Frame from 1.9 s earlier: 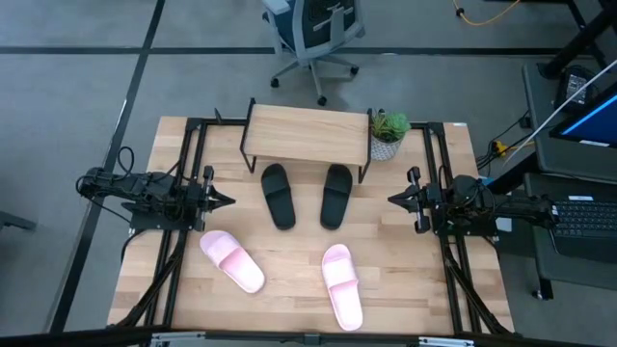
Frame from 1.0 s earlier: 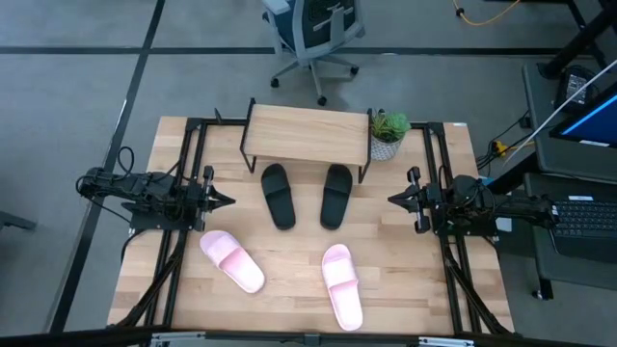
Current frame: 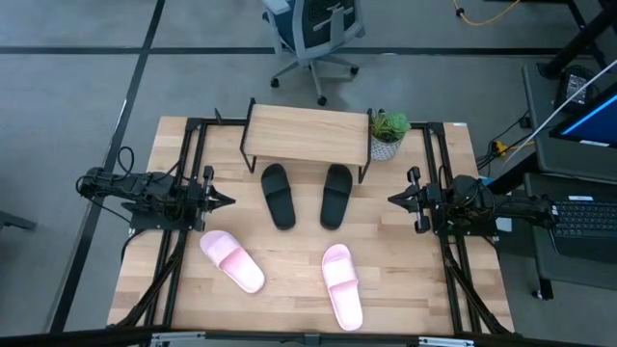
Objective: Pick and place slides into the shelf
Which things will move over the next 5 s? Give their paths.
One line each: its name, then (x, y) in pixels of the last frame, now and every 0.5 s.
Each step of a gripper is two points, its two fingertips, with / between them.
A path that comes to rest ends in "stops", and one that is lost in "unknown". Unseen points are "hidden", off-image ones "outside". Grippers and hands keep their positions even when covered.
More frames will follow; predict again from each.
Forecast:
robot's left gripper: (236, 202)/(236, 202) (236, 202)/(236, 202) (235, 198)/(235, 198) (235, 197)/(235, 197) (245, 196)/(245, 196) (245, 187)/(245, 187) (256, 192)/(256, 192) (262, 196)/(262, 196) (268, 207)/(268, 207) stops
robot's right gripper: (389, 200)/(388, 199) (389, 200)/(388, 199) (389, 200)/(388, 199) (389, 203)/(389, 202) (389, 200)/(389, 200) (379, 197)/(379, 197) (370, 213)/(370, 213) (360, 216)/(360, 216) (342, 214)/(342, 214) (337, 208)/(338, 207) (335, 203)/(335, 202)

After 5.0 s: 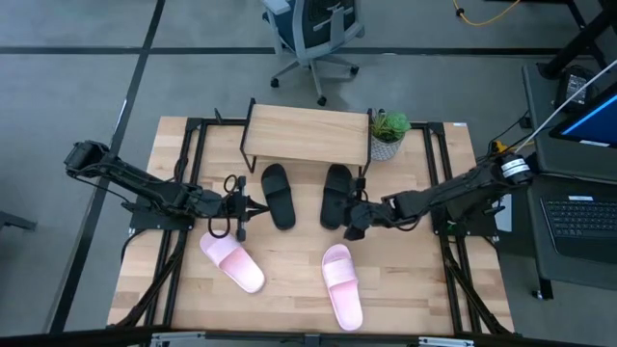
black slide sandal: (336, 197) (336, 197) (336, 197) (336, 197) (336, 197) (336, 197) (336, 197) (336, 197) (333, 199) (329, 208) (329, 216)
robot's right gripper: (335, 203)/(335, 202) (334, 204)/(335, 196) (335, 198)/(336, 191) (334, 193)/(336, 186) (334, 191)/(335, 185) (333, 192)/(335, 185) (335, 189)/(336, 184) (335, 187)/(336, 186) (330, 187)/(330, 187) (326, 197)/(326, 196) (325, 208)/(325, 207)

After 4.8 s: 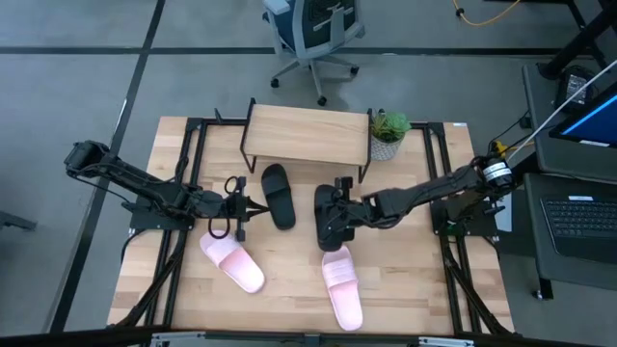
black slide sandal: (329, 218) (330, 214) (338, 187) (342, 166) (344, 154) (347, 146) (349, 144) (348, 143) (345, 140) (343, 144) (347, 138)
robot's right gripper: (325, 206)/(325, 205) (329, 198)/(329, 197) (339, 174)/(339, 173) (341, 150)/(341, 149) (346, 132)/(346, 131) (347, 131)/(347, 130) (348, 130)/(349, 129) (348, 127)/(348, 126) (346, 125)/(346, 125) (344, 129)/(344, 128) (348, 124)/(348, 123)

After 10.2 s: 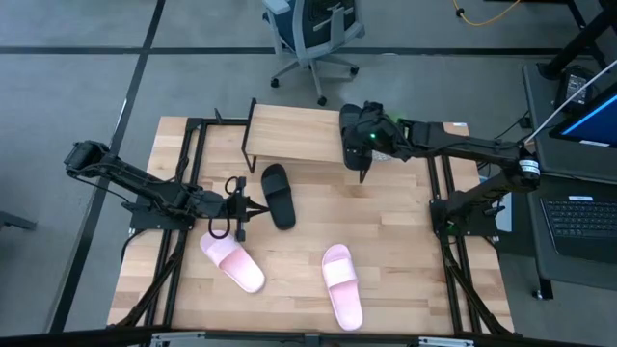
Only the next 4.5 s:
robot's left gripper: (270, 210)/(270, 210) (270, 210)/(270, 210) (271, 210)/(271, 210) (278, 197)/(278, 197) (285, 200)/(285, 200) (273, 201)/(273, 201) (275, 199)/(275, 199) (275, 195)/(277, 201) (274, 193)/(276, 200) (275, 189)/(277, 196)
robot's right gripper: (345, 133)/(346, 129) (339, 175)/(339, 174) (342, 204)/(342, 203) (354, 214)/(354, 214) stops

